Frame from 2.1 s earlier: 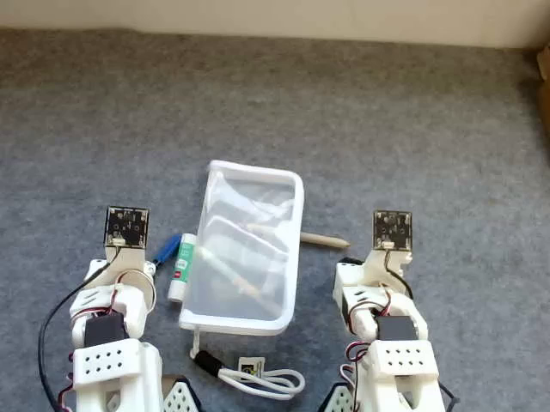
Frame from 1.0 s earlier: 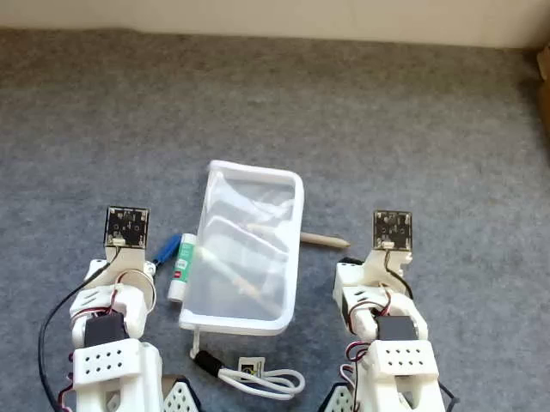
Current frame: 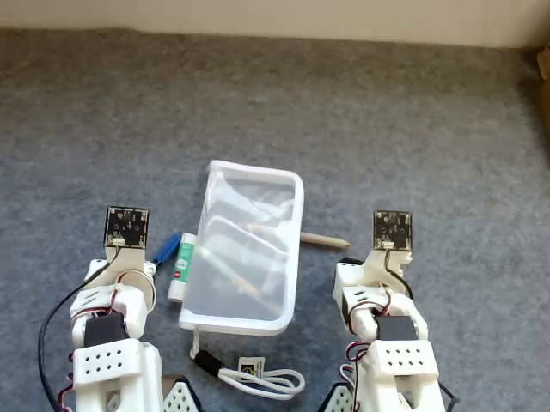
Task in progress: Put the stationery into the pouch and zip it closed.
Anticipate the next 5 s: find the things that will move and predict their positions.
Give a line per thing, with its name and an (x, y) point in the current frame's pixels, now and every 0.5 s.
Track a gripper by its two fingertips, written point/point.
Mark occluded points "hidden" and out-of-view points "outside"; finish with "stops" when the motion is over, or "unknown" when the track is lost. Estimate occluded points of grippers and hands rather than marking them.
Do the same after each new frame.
translucent zipper pouch: (243, 249) (243, 249) (243, 249) (243, 249) (243, 249) (243, 249) (243, 249) (243, 247) (243, 242) (242, 236) (251, 210)
left gripper: (136, 251)/(144, 251) (149, 251)/(158, 252) (162, 251)/(171, 253) (156, 249)/(172, 252) (137, 247)/(165, 250) (120, 250)/(150, 248) (103, 253)/(136, 247) (93, 255)/(127, 245) stops
right gripper: (349, 259)/(357, 259) (349, 259)/(357, 259) (349, 259)/(357, 259) (354, 259)/(363, 259) (352, 266)/(360, 265) (307, 299)/(314, 296) (262, 333)/(267, 327) (235, 352)/(239, 345) (236, 350)/(240, 343) (236, 347)/(241, 340) (254, 304)/(260, 298)

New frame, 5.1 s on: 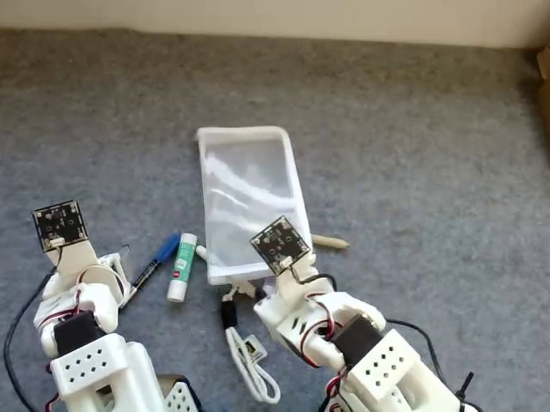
translucent zipper pouch: (253, 204) (253, 204) (253, 204) (253, 204) (253, 204) (260, 202) (267, 188) (265, 179) (263, 185) (263, 190) (265, 193)
left gripper: (93, 255)/(127, 245) (93, 255)/(127, 245) (93, 255)/(127, 245) (93, 255)/(127, 245) (93, 255)/(127, 245) (96, 253)/(132, 245) (125, 236)/(182, 235) (136, 217)/(204, 215) (149, 223)/(216, 226) (159, 230)/(224, 239) (166, 236)/(230, 251)
right gripper: (258, 293)/(265, 288) (235, 330)/(248, 318) (214, 325)/(242, 300) (221, 327)/(250, 300) (225, 318)/(243, 302) (234, 289)/(245, 280) (240, 262)/(250, 255) (232, 248)/(242, 241) (229, 260)/(240, 253) (232, 267)/(243, 261) (236, 272)/(246, 265)

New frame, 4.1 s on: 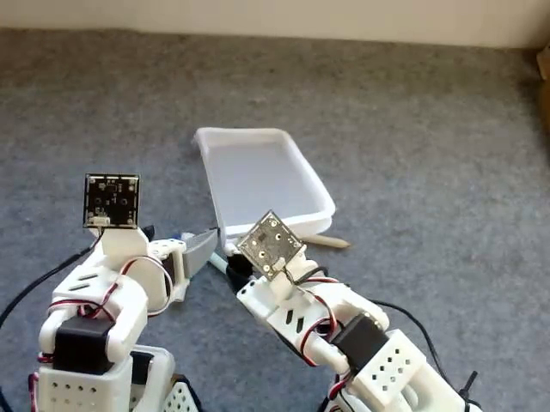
translucent zipper pouch: (262, 187) (264, 191) (265, 194) (266, 195) (266, 189) (266, 181) (266, 175) (262, 175) (254, 177) stops
left gripper: (152, 226)/(218, 229) (160, 231)/(225, 241) (168, 237)/(232, 253) (174, 240)/(235, 262) (174, 236)/(235, 254) (172, 231)/(234, 245) (174, 227)/(230, 235) (182, 222)/(218, 228) (185, 220)/(199, 222) (187, 220)/(194, 221) (183, 221)/(196, 222)
right gripper: (229, 264)/(240, 257) (233, 268)/(243, 262) (237, 273)/(247, 266) (238, 275)/(248, 268) (236, 268)/(247, 261) (239, 267)/(249, 260) (248, 273)/(258, 266) (261, 269)/(272, 262) (282, 251)/(294, 246) (306, 236)/(318, 233) (315, 231)/(327, 229)

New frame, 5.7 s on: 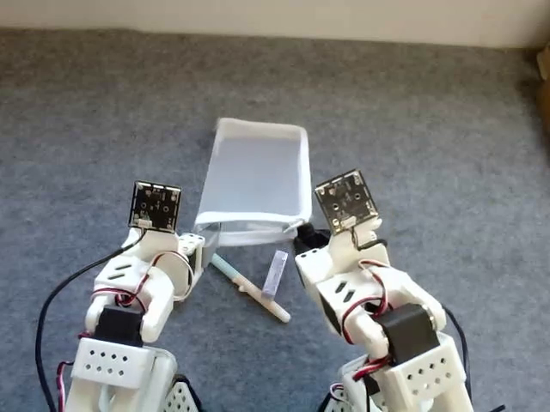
translucent zipper pouch: (256, 183) (247, 191) (238, 200) (227, 202) (234, 173) (247, 136) (239, 118) (202, 129) (165, 140) (151, 155) (142, 164)
left gripper: (176, 226)/(219, 226) (177, 226)/(203, 227) (179, 226)/(187, 227) (164, 220)/(173, 222) (164, 184)/(173, 186) (166, 140)/(176, 142) (157, 118)/(167, 121) (130, 131)/(140, 132) (103, 144)/(113, 144) (92, 163)/(101, 163) (81, 173)/(90, 173)
right gripper: (299, 235)/(311, 230) (307, 230)/(339, 221) (315, 225)/(368, 212) (327, 207)/(379, 203) (329, 204)/(380, 201) (328, 204)/(379, 202) (328, 207)/(379, 204) (330, 215)/(380, 209) (332, 223)/(382, 215) (326, 230)/(375, 221) (292, 234)/(337, 214)

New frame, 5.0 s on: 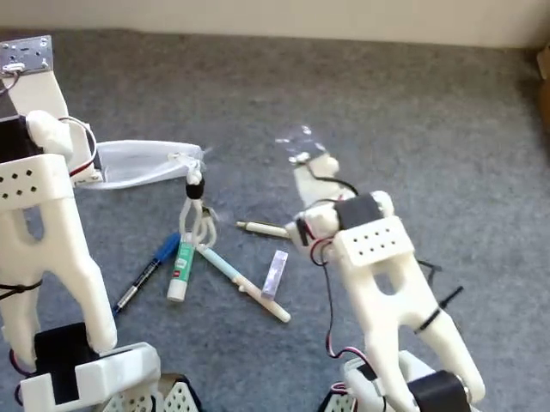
translucent zipper pouch: (142, 164) (140, 164) (133, 163) (127, 165) (125, 165) (124, 161) stops
beige click pen: (294, 234) (294, 234) (294, 234) (294, 234) (293, 235) (286, 244) (283, 245) (282, 244) (278, 246) (275, 246) (272, 237)
left gripper: (81, 173)/(90, 173) (78, 174)/(88, 173) (68, 175)/(77, 173) (64, 176)/(74, 174) stops
right gripper: (292, 234)/(337, 214) (263, 228)/(302, 202) (251, 239)/(285, 212) (254, 242)/(282, 217) (255, 242)/(277, 221) (260, 230)/(269, 222) (258, 228)/(266, 220) (258, 226)/(266, 218) (253, 222)/(262, 215) (250, 215)/(258, 208) (241, 198)/(250, 191)

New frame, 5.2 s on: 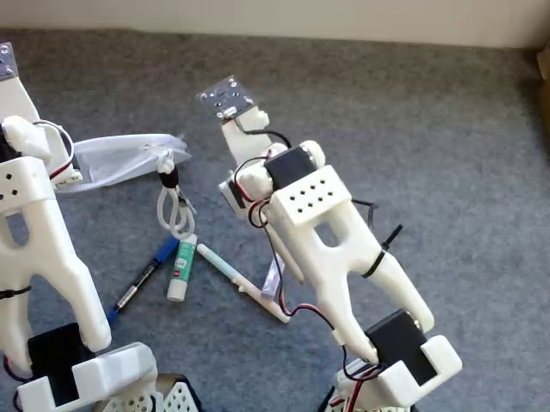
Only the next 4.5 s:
beige click pen: (271, 233) (245, 198) (236, 176) (228, 154) (208, 148) (192, 131) (174, 111) (144, 101) (131, 93) (113, 121)
right gripper: (237, 191)/(247, 185) (214, 163)/(224, 156) (203, 139)/(215, 131) (192, 114)/(206, 106) (170, 106)/(185, 98) (159, 86)/(176, 78) (152, 61)/(171, 54) (130, 53)/(150, 47) (124, 56)/(144, 48) (96, 93)/(114, 83)

